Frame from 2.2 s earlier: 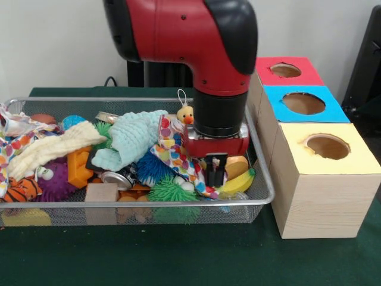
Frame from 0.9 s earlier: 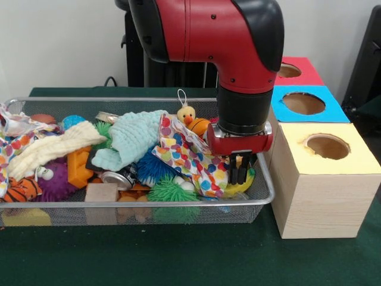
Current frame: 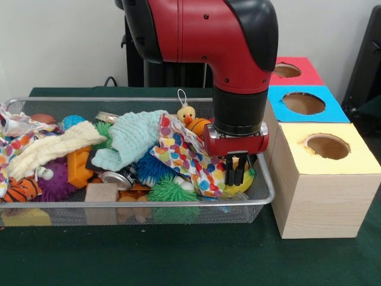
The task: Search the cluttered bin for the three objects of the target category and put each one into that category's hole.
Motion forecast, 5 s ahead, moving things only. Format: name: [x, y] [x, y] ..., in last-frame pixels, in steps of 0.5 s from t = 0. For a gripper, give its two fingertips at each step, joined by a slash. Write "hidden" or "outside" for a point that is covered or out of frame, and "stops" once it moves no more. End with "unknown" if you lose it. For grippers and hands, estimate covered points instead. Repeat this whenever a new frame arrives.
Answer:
polka-dot cloth: [189, 157] [189, 157] [189, 157] [189, 157] [190, 156] [193, 155] [194, 155] [194, 155] [195, 156] [197, 160] [199, 163]
gripper: [232, 184]/[232, 184] [231, 184]/[231, 184] [230, 185]/[230, 185] [241, 184]/[219, 186] [241, 185]/[219, 187] [240, 190]/[219, 193] [240, 192]/[219, 195] [241, 192]/[220, 195] [242, 192]/[221, 195] [242, 194]/[220, 197] [242, 197]/[219, 200]

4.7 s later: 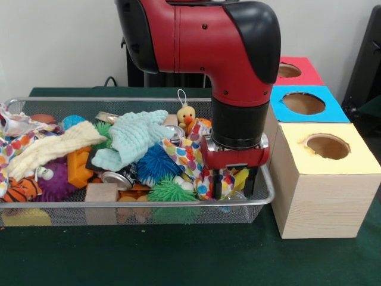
gripper: [242, 195]/[220, 197] [242, 197]/[219, 200] [238, 201]/[216, 204] [241, 201]/[219, 204] [242, 199]/[220, 203] [248, 199]/[224, 202] [249, 198]/[225, 201] [242, 195]/[220, 200] [238, 192]/[221, 201] [239, 191]/[228, 203] [249, 188]/[240, 201]

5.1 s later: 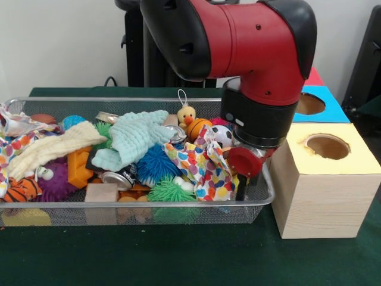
gripper: [254, 186]/[246, 200] [259, 185]/[251, 200] [255, 187]/[250, 203] [261, 186]/[259, 202] [261, 186]/[259, 202] [254, 185]/[250, 201] [248, 184]/[244, 201] [264, 185]/[262, 201] stops

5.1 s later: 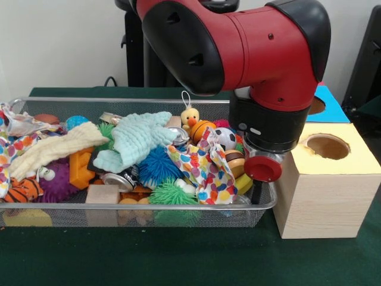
gripper: [262, 184]/[260, 201] [262, 184]/[260, 201] [262, 184]/[260, 201] [260, 183]/[257, 200] [260, 186]/[257, 203] [264, 191]/[261, 208] [265, 193]/[262, 209] [271, 194]/[269, 211] [283, 203]/[282, 220] [286, 198]/[285, 214] [291, 186]/[293, 200]

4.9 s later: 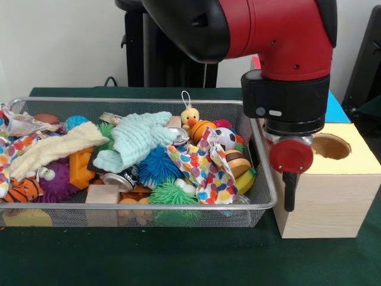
yellow-topped wooden box: [322, 180] [322, 180] [328, 180] stops
gripper: [293, 188]/[294, 203] [287, 182]/[289, 196] [306, 184]/[309, 198] [296, 187]/[297, 202] [233, 198]/[227, 214] [227, 199]/[220, 215] [261, 204]/[258, 221] [270, 207]/[267, 224] [270, 203]/[267, 219] stops

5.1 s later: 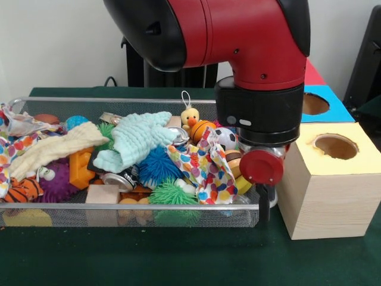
gripper: [273, 201]/[271, 217] [281, 209]/[278, 226] [273, 195]/[269, 211] [251, 171]/[247, 186] [251, 160]/[247, 175] [253, 159]/[250, 174] [256, 172]/[254, 186] [264, 178]/[263, 193] [278, 180]/[278, 195] [287, 180]/[289, 194] [276, 182]/[276, 196]

